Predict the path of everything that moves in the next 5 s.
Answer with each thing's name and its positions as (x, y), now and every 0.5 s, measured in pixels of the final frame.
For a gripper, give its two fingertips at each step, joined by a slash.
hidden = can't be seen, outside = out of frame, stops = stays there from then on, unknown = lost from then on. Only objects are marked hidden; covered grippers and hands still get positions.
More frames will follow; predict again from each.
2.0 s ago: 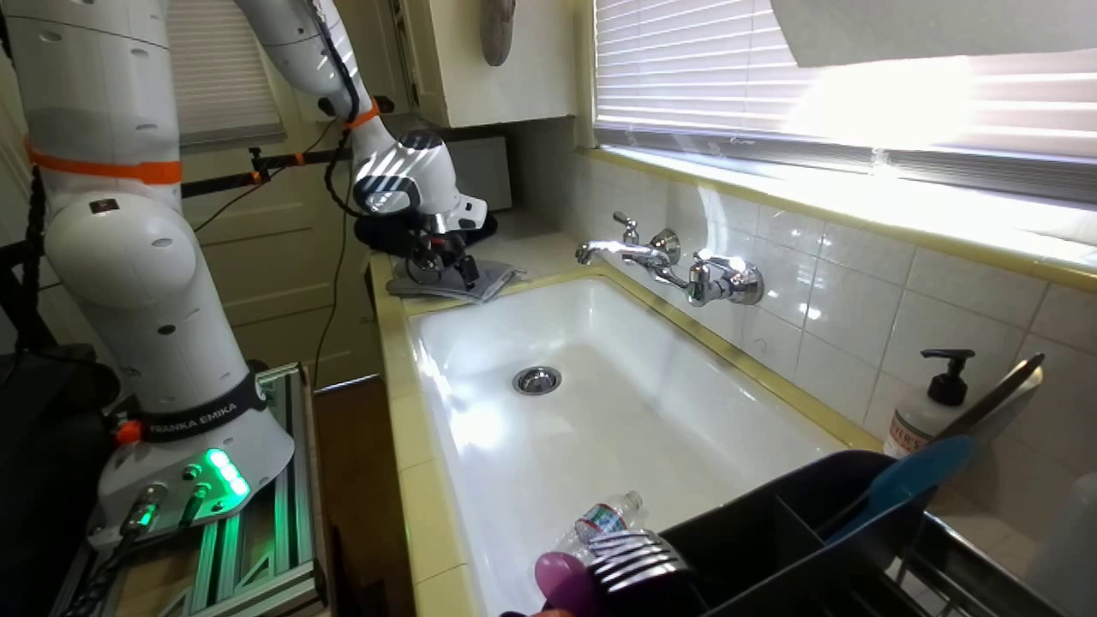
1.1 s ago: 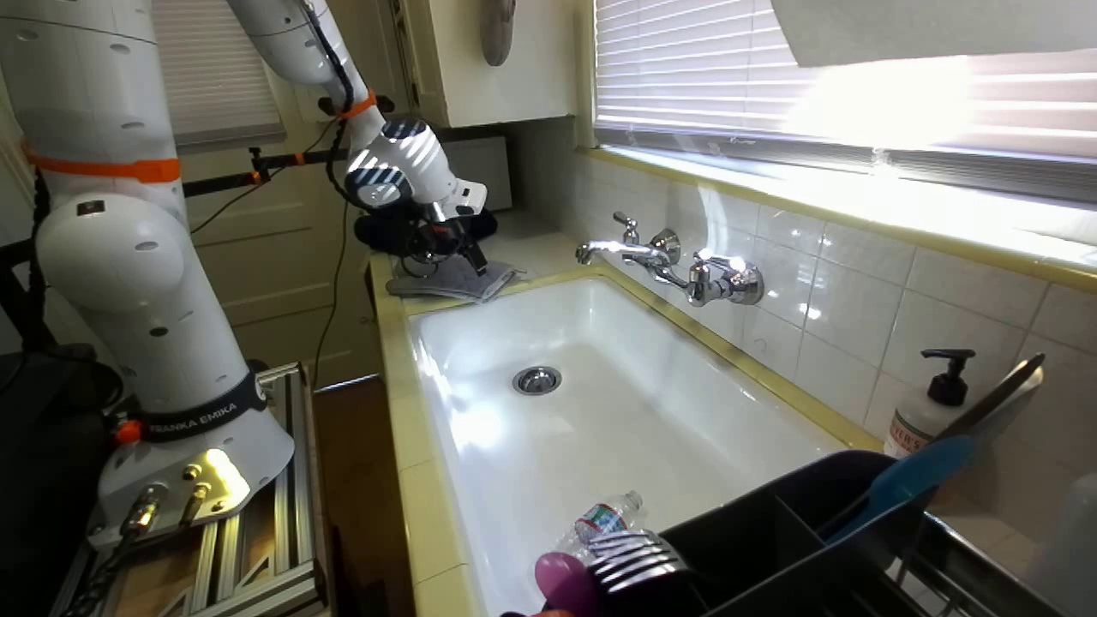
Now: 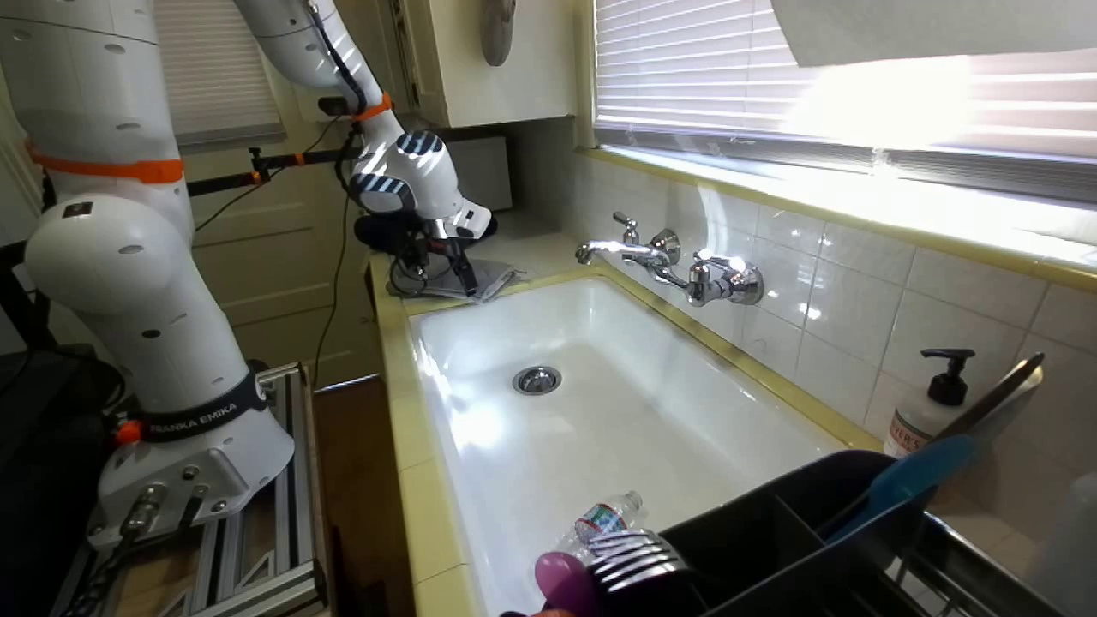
grey oven mitt: (454, 279) (454, 279) (456, 279) (457, 279) (458, 279) (458, 278) (458, 276) (460, 268) (463, 255) (468, 235) (471, 219)
gripper: (471, 293)/(456, 268) (472, 293)/(460, 267) (470, 299)/(461, 271) (469, 305)/(461, 277) (474, 302)/(469, 285) (479, 290)/(476, 285) (479, 281)/(475, 277) (484, 265)/(479, 263) (486, 248)/(481, 248) (490, 214)/(484, 216) (480, 185)/(474, 188)

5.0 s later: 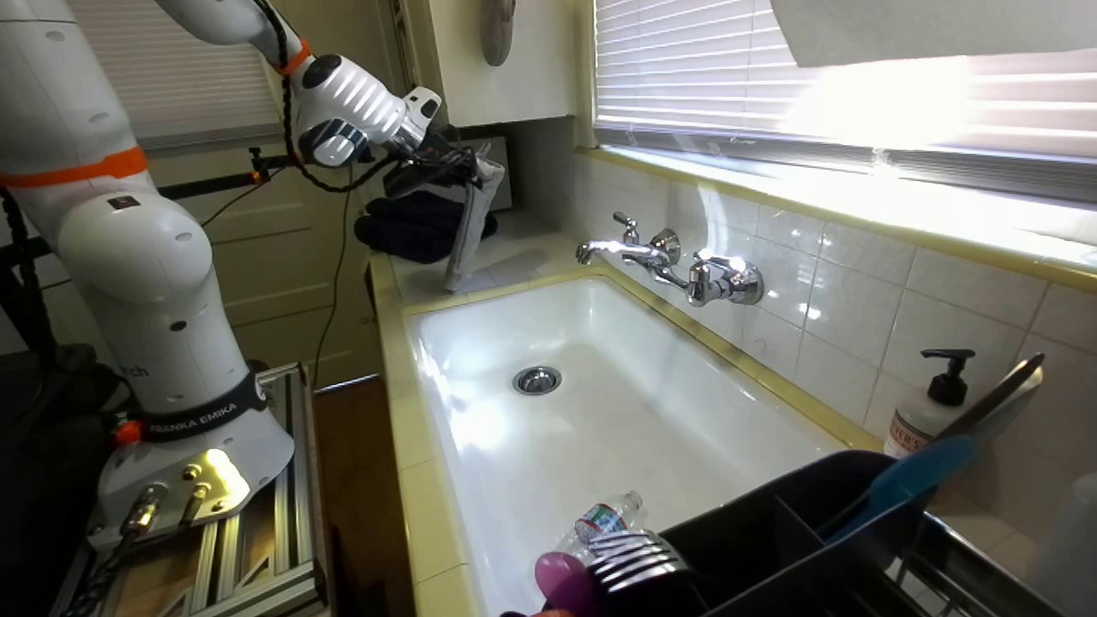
grey oven mitt: (471, 219) (473, 219) (478, 202) (484, 184) (479, 151) (467, 111) (457, 70) (457, 41) (464, 34) (471, 26) (481, 19)
gripper: (480, 185)/(474, 188) (479, 185)/(474, 187) (487, 171)/(482, 175) (482, 136)/(478, 142) (469, 94)/(465, 101) (452, 48)/(448, 56) outside/(430, 4) outside outside outside outside

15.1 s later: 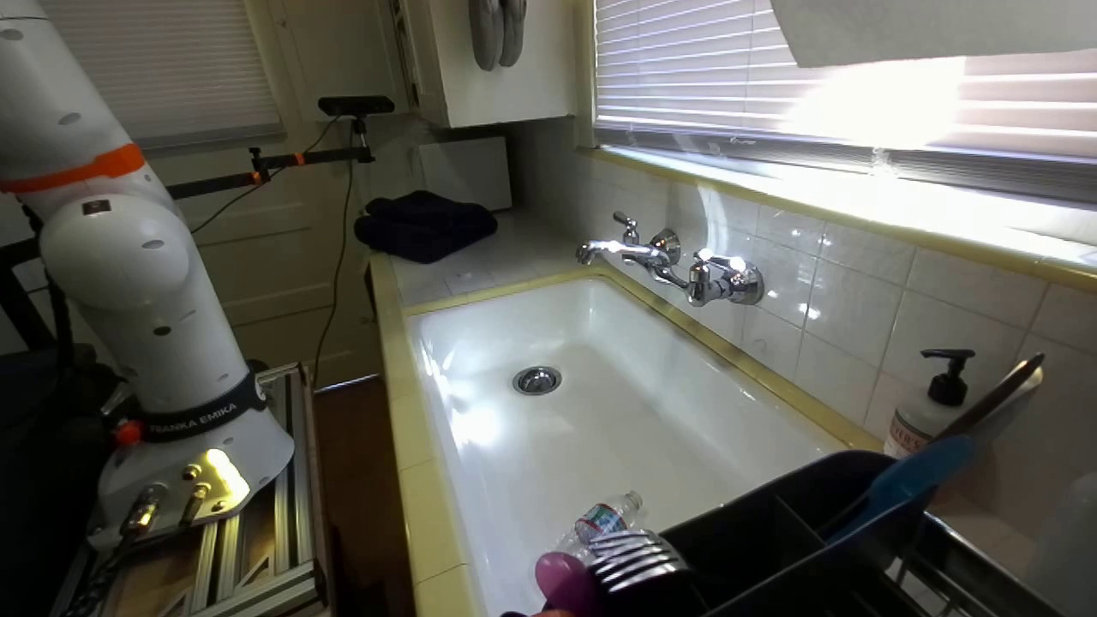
grey oven mitt: (487, 26) (485, 26) (491, 23) (494, 22) (497, 21) (499, 19) (502, 17) (504, 13) stops

